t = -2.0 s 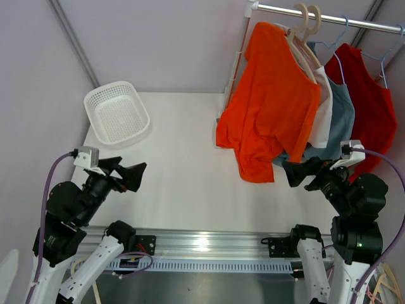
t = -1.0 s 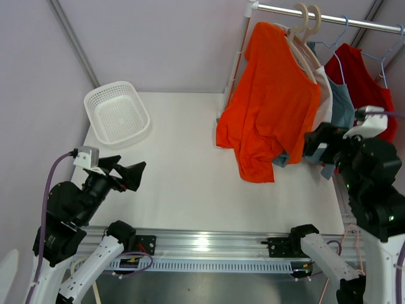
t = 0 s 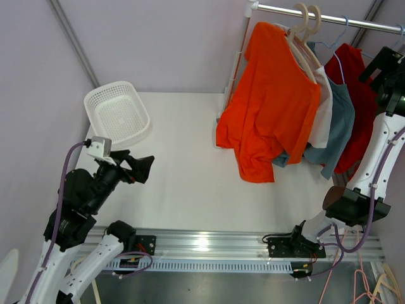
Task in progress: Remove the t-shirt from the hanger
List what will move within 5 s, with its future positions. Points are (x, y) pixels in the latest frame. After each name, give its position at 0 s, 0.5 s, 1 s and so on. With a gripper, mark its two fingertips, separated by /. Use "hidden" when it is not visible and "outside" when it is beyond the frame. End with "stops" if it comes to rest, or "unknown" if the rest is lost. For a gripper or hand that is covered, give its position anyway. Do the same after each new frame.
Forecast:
red t-shirt: (366, 109) (366, 109) (366, 109) (366, 109) (361, 107) (355, 105) (336, 130) (315, 164) (313, 165) (312, 159) (313, 158)
grey-blue t-shirt: (321, 120) (321, 120) (321, 120) (321, 120) (321, 120) (320, 120) (313, 123) (302, 124) stops
blue wire hanger: (381, 62) (381, 62) (381, 62) (381, 62) (387, 63) (384, 62) (366, 90) (363, 129) (359, 128) (345, 120) (349, 116)
robot's left gripper: (130, 150)/(153, 155) (133, 136)/(156, 142) (139, 131)/(162, 137) (139, 130)/(162, 137) (138, 130)/(162, 137) (137, 130)/(161, 138) (139, 136)/(161, 145) (187, 157)/(205, 175) (251, 185)/(262, 214) (285, 169)/(297, 198) (291, 191)/(292, 192)
robot's right gripper: (368, 74)/(395, 88) (373, 73)/(399, 84) (376, 70)/(390, 76) (373, 64)/(386, 68) (375, 68)/(375, 68) (381, 56)/(381, 56) (362, 94)/(362, 94) (359, 134)/(359, 134) (348, 126)/(348, 126) (335, 121)/(335, 121) (341, 115)/(341, 115)

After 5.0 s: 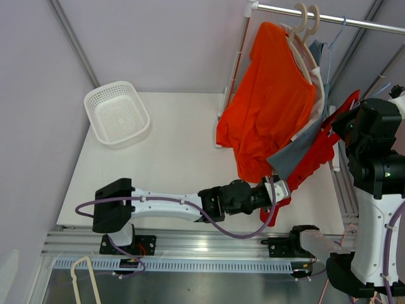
red t-shirt: (313, 158) (306, 177) (300, 179) (293, 168) (290, 157) (288, 151) (281, 156) (267, 163) (215, 144) (159, 63) (136, 95)
grey-blue t-shirt: (302, 123) (304, 123) (309, 116) (304, 110) (304, 108) (303, 107) (305, 108) (313, 110) (303, 120) (318, 117) (319, 117)
blue wire hanger: (349, 116) (346, 120) (349, 133) (337, 131) (338, 127) (331, 155) (336, 156) (347, 127) (349, 98) (352, 74) (357, 63)
robot's left gripper: (291, 191)/(291, 191) (276, 209)/(276, 209) (262, 215)/(262, 215) (283, 149)/(283, 149) (270, 152)/(270, 152) (275, 116)/(275, 116) (252, 145)/(252, 145) (251, 139)/(251, 139) (211, 66)/(211, 66) outside (100, 5)/(100, 5)
robot's right gripper: (341, 115)/(341, 115) (350, 114)/(350, 114) (359, 115)/(359, 115) (346, 104)/(346, 104) (333, 108)/(333, 108) (323, 132)/(323, 132) (343, 132)/(343, 132) (358, 110)/(358, 110) (353, 82)/(353, 82) (357, 62)/(357, 62) (359, 43)/(359, 43)

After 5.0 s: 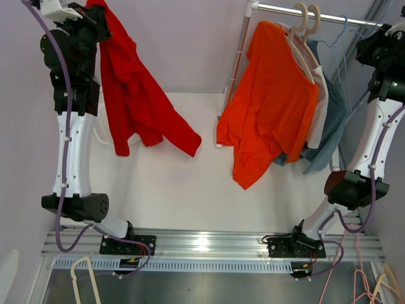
red t-shirt: (137, 95) (125, 101) (126, 97) (121, 95) (126, 119) stops
grey-blue t-shirt: (319, 117) (318, 117) (318, 117) (318, 117) (318, 117) (318, 117) (318, 117) (317, 117) (314, 113) (317, 108) (309, 133)
white t-shirt: (302, 95) (302, 95) (302, 95) (302, 95) (302, 95) (302, 95) (302, 95) (302, 95) (301, 95) (299, 97) (292, 102)
orange t-shirt: (268, 106) (268, 106) (268, 106) (268, 106) (268, 106) (268, 106) (268, 106) (268, 106) (268, 106) (266, 108) (262, 115)
blue wire hanger: (358, 63) (352, 62) (355, 68) (352, 68) (345, 64) (345, 62) (345, 62) (346, 63) (350, 65) (354, 68) (361, 67)
blue wire hanger: (330, 56) (330, 55) (330, 56) (330, 56) (330, 56) (330, 56) (330, 56) (331, 56) (337, 53) (346, 50) (359, 76)
robot's left gripper: (100, 3)/(100, 3) (105, 22)/(105, 22) (98, 6)/(98, 6) (76, 24)/(76, 24) (83, 67)/(101, 53) (137, 57)/(161, 53) (165, 50)/(193, 51) (169, 57)/(196, 60) (174, 59)/(201, 63) (197, 69)/(224, 80) (246, 142)/(264, 169)
robot's right gripper: (360, 44)/(360, 44) (349, 55)/(350, 55) (344, 69)/(367, 78) (334, 83)/(361, 93) (328, 75)/(356, 83) (342, 59)/(364, 64) (334, 64)/(345, 66) (331, 67)/(338, 68) (332, 62)/(332, 62) (340, 57)/(340, 57) (352, 87)/(352, 87)

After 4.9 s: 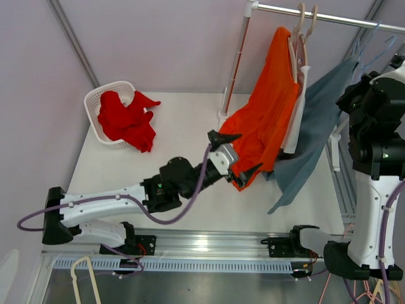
grey-blue t-shirt: (309, 132) (309, 141) (308, 143) (307, 140) (300, 148) (295, 152) (287, 151) (263, 134) (170, 116) (121, 99) (126, 120)
white t-shirt: (293, 103) (282, 100) (280, 99) (279, 99) (279, 102) (280, 97) (281, 93) (283, 92) (276, 93) (278, 99) (280, 98)
orange t-shirt: (263, 115) (257, 115) (256, 112) (256, 111) (256, 111) (256, 109) (256, 108) (256, 108) (257, 102) (261, 101) (264, 101)
blue wire hanger: (361, 67) (363, 67) (359, 64) (355, 62) (353, 62) (355, 64) (358, 66) (357, 65) (356, 61) (351, 57) (351, 58)
blue wire hanger: (359, 75) (358, 85) (358, 85) (356, 85) (348, 96) (344, 99) (340, 84) (333, 64) (335, 54) (330, 51) (330, 56)
beige hanger: (292, 47) (288, 46) (287, 46) (287, 46) (286, 46) (286, 46) (286, 46) (286, 46) (286, 41) (290, 38) (293, 40)
robot's left gripper: (242, 135)/(262, 161) (274, 166)/(289, 196) (300, 166)/(315, 196) (306, 166)/(306, 166) (290, 184)/(290, 184) (290, 183)/(290, 183) (285, 122)/(285, 122) (259, 101)/(259, 101) (158, 1)/(158, 1) outside (99, 49)/(99, 49)
robot's right gripper: (350, 88)/(350, 88) (349, 93)/(349, 93) (346, 95)/(346, 95) (347, 94)/(347, 94) (344, 90)/(344, 90) (354, 84)/(354, 84) (343, 83)/(343, 83) (336, 55)/(336, 55) (346, 36)/(346, 36) (337, 37)/(337, 37) (327, 56)/(327, 56)

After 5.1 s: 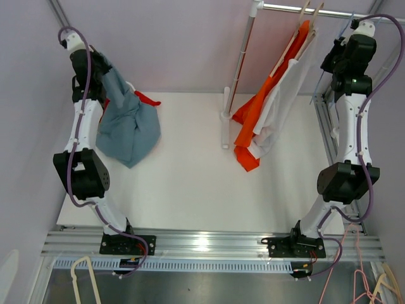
grey-blue t-shirt: (127, 123) (128, 127) (128, 127) (133, 126) stops
white t-shirt: (280, 98) (282, 96) (282, 96) (282, 96) (282, 96) (289, 95) (296, 92) (309, 107) (298, 125) (291, 123) (291, 125)
blue wire hanger: (351, 58) (351, 58) (353, 60) (365, 64) (370, 66) (369, 67) (365, 65) stops
blue wire hanger: (330, 57) (333, 58) (335, 58) (335, 58) (335, 58) (335, 58) hidden (342, 57) (338, 57) stops
beige hanger: (306, 43) (306, 43) (306, 43) (306, 43) (306, 43) (310, 43) (309, 41) (333, 44) (311, 70) (302, 78) (307, 75)
robot's left gripper: (101, 57)/(101, 57) (99, 92)/(112, 81) (122, 82)/(143, 74) (169, 51)/(192, 73) (188, 61)/(207, 85) (189, 61)/(208, 86) (190, 62)/(208, 86) (213, 78)/(228, 108) (256, 147)/(261, 185) (287, 157)/(298, 186) (293, 165)/(293, 165)
robot's right gripper: (327, 58)/(327, 58) (329, 60)/(337, 63) (327, 43)/(340, 48) (302, 43)/(313, 47) (299, 42)/(307, 45) (305, 45)/(305, 45) (308, 36)/(308, 36) (330, 48)/(330, 48) (316, 79)/(316, 79) (299, 83)/(299, 83) (308, 81)/(308, 81)

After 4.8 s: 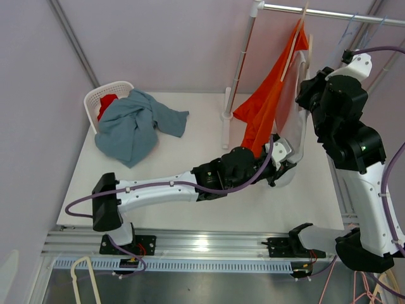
white t-shirt: (292, 120) (290, 133) (288, 146) (284, 147) (279, 145) (274, 143) (268, 158) (238, 158) (178, 129) (149, 98) (136, 96)
blue wire hanger: (366, 62) (364, 61) (362, 61) (361, 60) (359, 58) (358, 57) (353, 58) (360, 61) (367, 63) stops
beige hanger: (307, 77) (307, 73) (307, 69) (308, 84) (310, 103) (311, 123) (318, 121) (324, 96) (328, 64) (324, 56) (321, 53)
robot's left gripper: (296, 163)/(296, 164) (288, 199)/(288, 199) (297, 207)/(299, 210) (307, 222)/(307, 222) (288, 199)/(288, 199) (274, 105)/(274, 105) (256, 145)/(256, 145) (233, 99)/(233, 99) (180, 16)/(180, 16) outside (94, 59)/(94, 59)
robot's right gripper: (305, 83)/(305, 83) (304, 74)/(304, 74) (311, 66)/(311, 66) (305, 65)/(306, 65) (307, 73)/(307, 73) (305, 103)/(306, 103) (322, 113)/(323, 113) (315, 82)/(315, 82) (329, 51)/(329, 51) (326, 38)/(326, 38) (321, 44)/(321, 44)

